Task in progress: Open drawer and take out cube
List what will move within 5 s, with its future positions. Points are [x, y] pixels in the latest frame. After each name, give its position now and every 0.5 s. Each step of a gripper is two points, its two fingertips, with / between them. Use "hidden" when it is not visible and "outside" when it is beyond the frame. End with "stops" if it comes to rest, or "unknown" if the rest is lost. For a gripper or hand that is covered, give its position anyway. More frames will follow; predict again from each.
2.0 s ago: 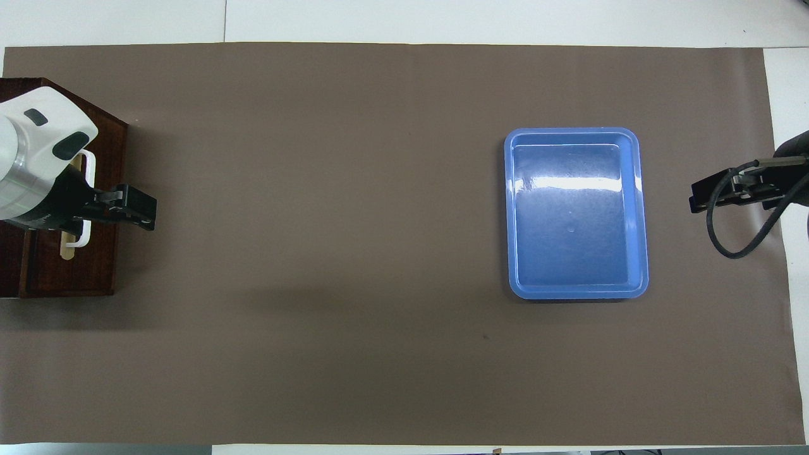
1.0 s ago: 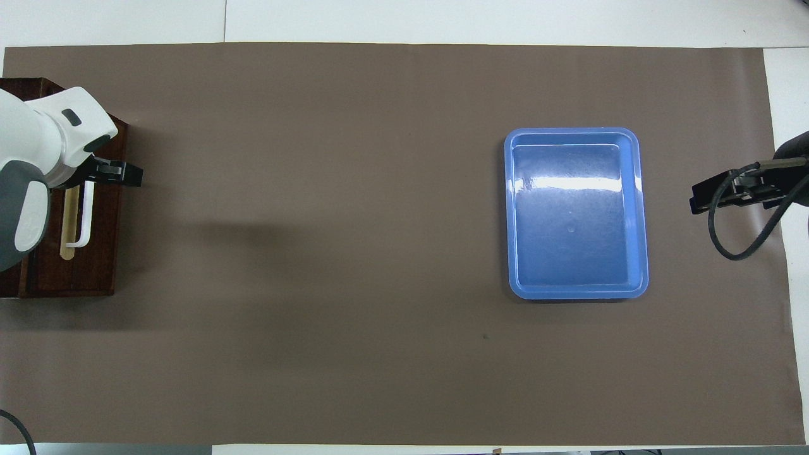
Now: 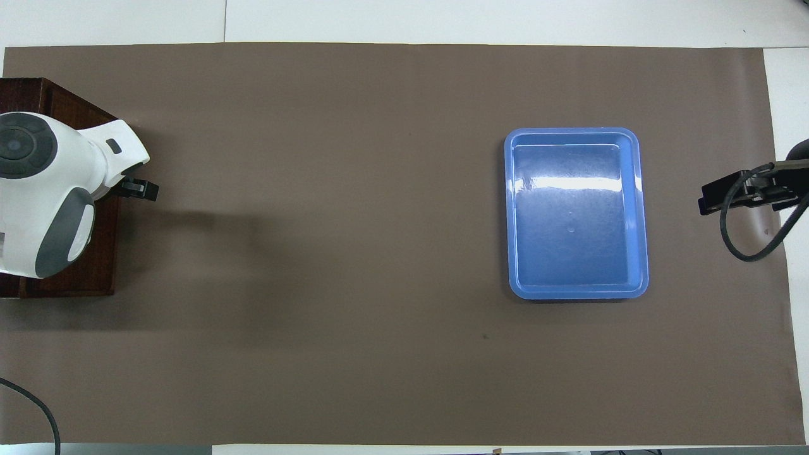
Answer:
wooden drawer with white handle: [23, 193] [79, 193] [97, 193] stops
yellow cube: hidden hidden [107, 211] [107, 211] [107, 211] [103, 212] [119, 196] [222, 189] [319, 206] [365, 233] [382, 244]
robot's left gripper: [142, 190]/[85, 178] [222, 188]/[169, 181] [221, 179]/[164, 178] [101, 153]/[40, 167] [124, 180]/[71, 195] [117, 191]/[86, 200] [109, 168]/[75, 184] [222, 167]/[207, 199] [300, 185]/[303, 218] [344, 223]/[352, 253] [359, 230]/[365, 261]
robot's right gripper: [773, 202]/[705, 206] [774, 202]/[706, 206] [774, 202]/[705, 206] [773, 202]/[705, 205] [773, 203]/[705, 207] [727, 228]/[664, 212] [596, 247]/[551, 208] [512, 255]/[484, 208] [469, 264]/[453, 214] [447, 278]/[434, 229] [423, 283]/[412, 235]

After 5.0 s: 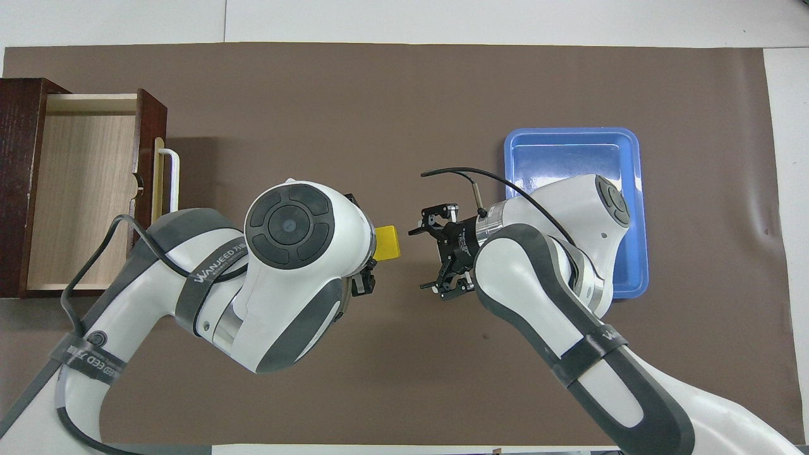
wooden drawer with white handle: [97, 193] [97, 193] [97, 193] [97, 193] [97, 193] [97, 193] [97, 193] [91, 193] [52, 194] [22, 195] [22, 195]
yellow cube: [382, 244] [386, 245] [387, 245] [386, 245] [385, 243] [403, 229] [459, 192] [541, 173] [570, 192] [570, 205] [571, 210]
robot's left gripper: [359, 230]/[365, 261] [363, 232]/[369, 262] [363, 232]/[369, 263] [362, 233]/[368, 263] [361, 232]/[366, 262] [354, 227]/[362, 267] [254, 184]/[259, 236] [145, 165]/[140, 216] [88, 163]/[81, 215] [61, 165]/[53, 217] [114, 173]/[71, 222]
robot's right gripper: [423, 283]/[412, 235] [403, 274]/[395, 224] [391, 278]/[383, 228] [390, 273]/[382, 230] [386, 262]/[381, 232] [387, 252]/[383, 222] [432, 220]/[429, 189] [534, 191]/[533, 163] [564, 206]/[563, 180] [565, 220]/[564, 195] [566, 224]/[564, 199]

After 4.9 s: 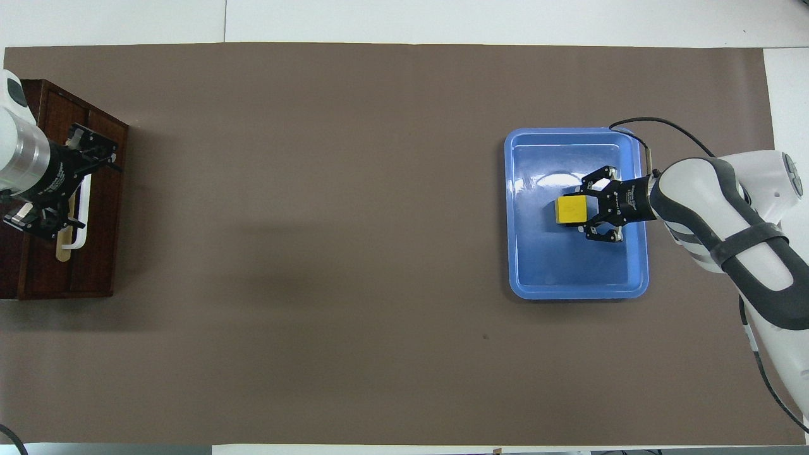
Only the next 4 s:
robot's left gripper: [112, 169]/[76, 220] [118, 209]/[49, 237] [114, 231]/[41, 250] stops
robot's right gripper: [566, 223]/[564, 198] [568, 226]/[565, 198] [574, 236]/[569, 193] [584, 216]/[578, 172] [649, 203]/[621, 156] [731, 174]/[673, 162] [780, 184]/[714, 194] [767, 213]/[702, 219] [778, 220]/[710, 226]

